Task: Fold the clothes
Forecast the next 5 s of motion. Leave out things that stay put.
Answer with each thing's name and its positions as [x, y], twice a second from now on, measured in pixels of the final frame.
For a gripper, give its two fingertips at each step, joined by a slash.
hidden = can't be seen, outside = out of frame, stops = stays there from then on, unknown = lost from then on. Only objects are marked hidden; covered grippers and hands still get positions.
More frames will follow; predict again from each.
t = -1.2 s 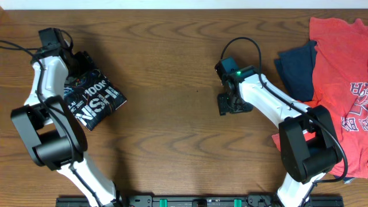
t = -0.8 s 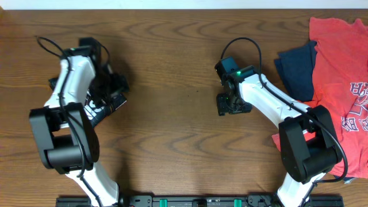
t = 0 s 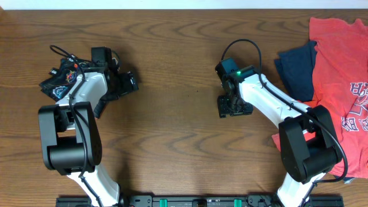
folded black printed shirt: [79, 88] [67, 85] [60, 84] stops
robot's left gripper: [115, 94]/[135, 86] [96, 88]/[116, 78] [117, 93]/[140, 87] [123, 123]/[149, 119] [110, 126]/[140, 125] [105, 134]/[136, 135] stops
robot's right gripper: [224, 115]/[239, 113] [223, 114]/[239, 113] [218, 109]/[240, 110] [240, 104]/[263, 110] [250, 94]/[281, 96] [264, 109]/[297, 114] [265, 118]/[298, 123] [259, 107]/[291, 105] [254, 117]/[285, 112] [254, 119]/[285, 113] [253, 120]/[284, 113]

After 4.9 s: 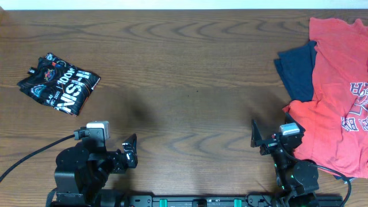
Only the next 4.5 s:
robot's left gripper: [105, 135]/[136, 135] [105, 135]/[136, 135] [105, 135]/[136, 135] [105, 135]/[136, 135] [104, 136]/[135, 137] [98, 137]/[129, 134] [99, 113]/[129, 113] [106, 115]/[136, 117] stops
robot's right gripper: [253, 120]/[284, 113] [253, 120]/[284, 113] [259, 118]/[290, 113] [264, 116]/[296, 114] stops

